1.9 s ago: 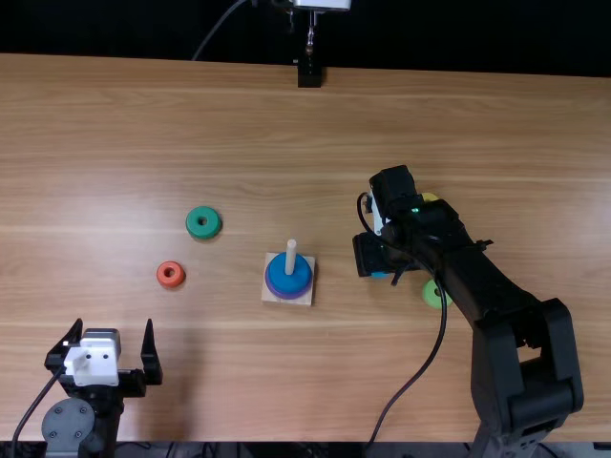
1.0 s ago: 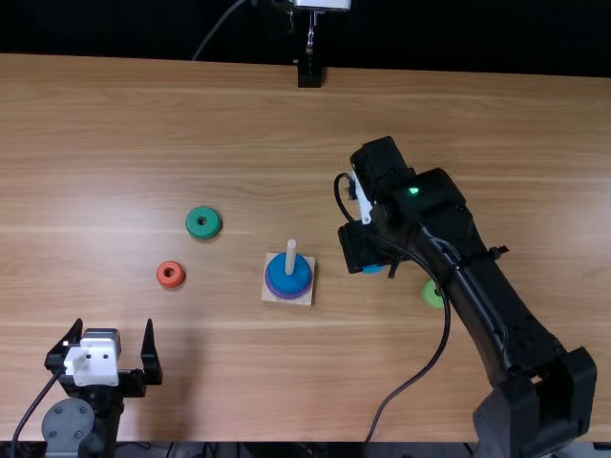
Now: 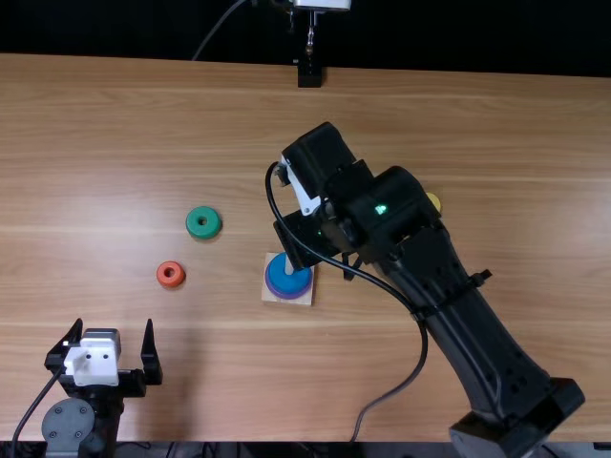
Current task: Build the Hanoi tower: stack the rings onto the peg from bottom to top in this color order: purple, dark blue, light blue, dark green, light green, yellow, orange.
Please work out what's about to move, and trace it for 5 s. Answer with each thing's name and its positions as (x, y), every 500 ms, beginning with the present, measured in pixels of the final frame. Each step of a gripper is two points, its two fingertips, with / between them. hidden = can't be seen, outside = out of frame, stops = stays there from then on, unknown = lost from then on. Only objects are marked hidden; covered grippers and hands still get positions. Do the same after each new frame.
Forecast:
robot's right gripper: (284, 242)/(323, 222) (274, 248)/(312, 227) (267, 254)/(304, 232) (266, 252)/(303, 231) (265, 256)/(305, 232) (252, 245)/(303, 216) (281, 166)/(340, 146) (371, 131)/(438, 124) (439, 152)/(511, 155) (480, 247)/(551, 253) (450, 305)/(519, 299)

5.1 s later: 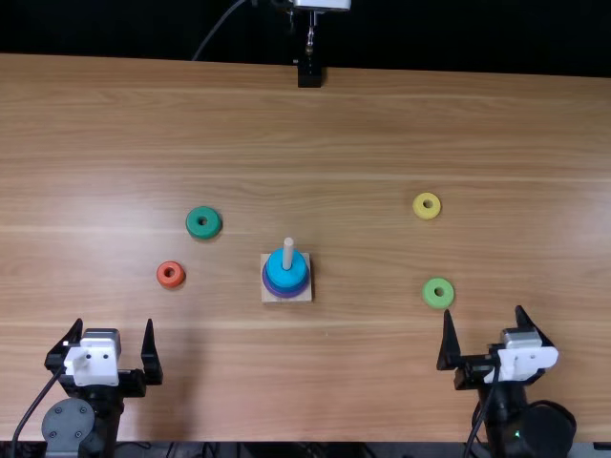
robot's left gripper: (86, 321)/(151, 322) (86, 321)/(151, 322) (86, 321)/(151, 322) (86, 321)/(151, 322) (86, 321)/(151, 322) (93, 322)/(157, 325) (97, 261)/(165, 272) (140, 193)/(202, 206) (154, 202)/(212, 211) (169, 227)/(223, 237) (176, 219)/(228, 229)
robot's right gripper: (448, 310)/(516, 304) (441, 318)/(505, 315) (448, 315)/(512, 316) stops

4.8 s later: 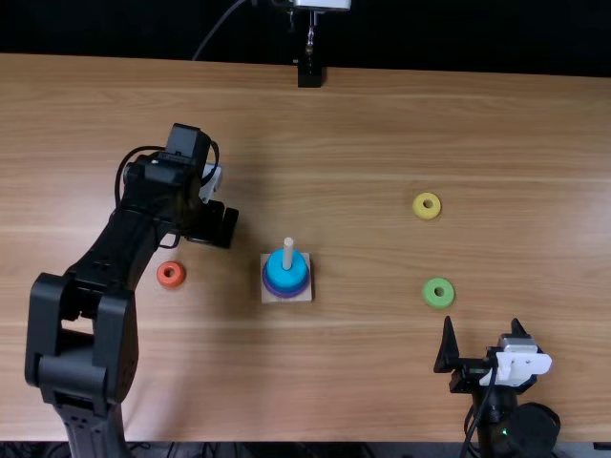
robot's left gripper: (173, 225)/(226, 236) (177, 221)/(229, 232) (178, 222)/(229, 232) (184, 213)/(229, 222) (195, 208)/(221, 214) (185, 215)/(227, 224) (180, 221)/(228, 231) (180, 224)/(222, 234) (185, 226)/(218, 234) (182, 212)/(217, 220) (188, 215)/(226, 226)

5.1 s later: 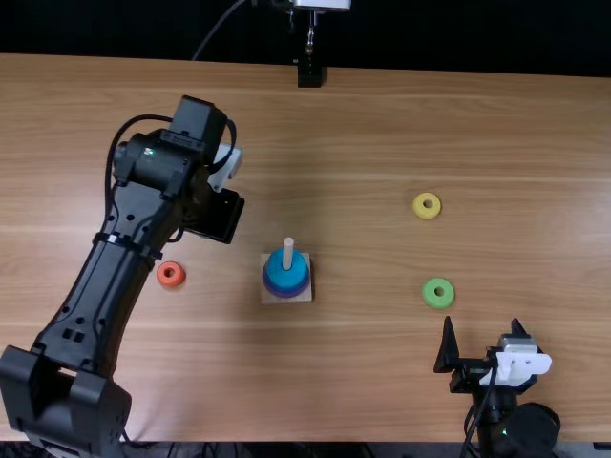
robot's left gripper: (194, 215)/(232, 226) (229, 216)/(268, 230) (253, 229)/(292, 243) (262, 231)/(301, 247) (267, 234)/(305, 249) (267, 236)/(310, 253) (290, 206)/(343, 226) (215, 157)/(275, 165) (137, 162)/(201, 163) (96, 231)/(166, 242) (88, 282)/(159, 292)

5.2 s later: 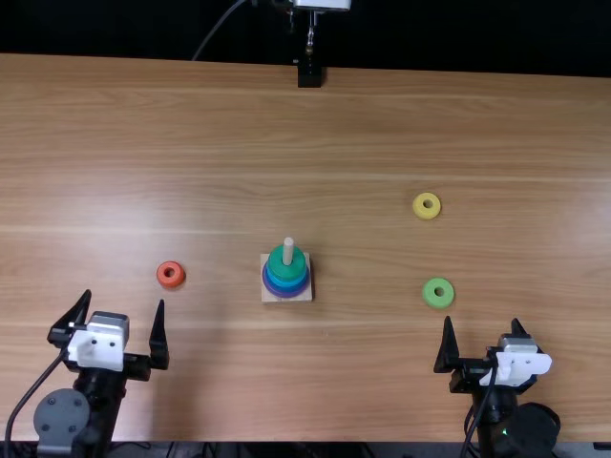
robot's left gripper: (94, 291)/(162, 301) (100, 304)/(165, 312) (89, 307)/(156, 311) (90, 320)/(155, 323) stops
robot's right gripper: (448, 318)/(512, 319) (448, 318)/(512, 319) (448, 318)/(512, 319) (448, 318)/(512, 319) (448, 318)/(512, 319) (448, 318)/(512, 319) (457, 308)/(524, 310) (445, 273)/(510, 271) (426, 284)/(483, 291) (419, 283)/(474, 294) (416, 281)/(470, 292)

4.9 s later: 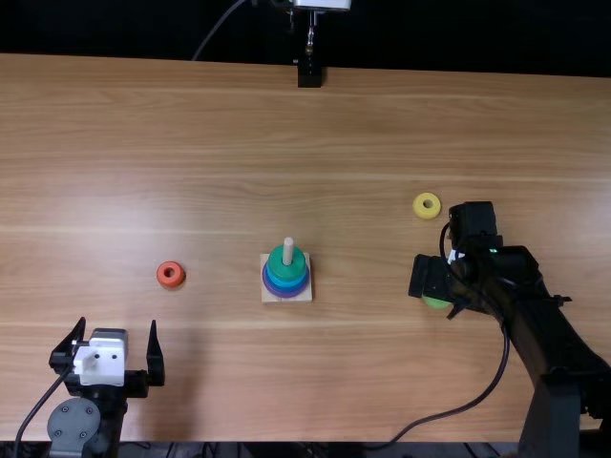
light green ring: (438, 293) (438, 293) (438, 293) (436, 293) (426, 290) hidden hidden hidden hidden hidden (287, 259)
robot's right gripper: (417, 281)/(471, 291) (409, 287)/(463, 296) (412, 281)/(457, 289) (419, 282)/(450, 287) (408, 279)/(439, 282) (372, 257)/(405, 251) (317, 233)/(351, 220) (285, 230)/(318, 214) (270, 235)/(302, 218) (265, 239)/(297, 221) (257, 242)/(302, 217)

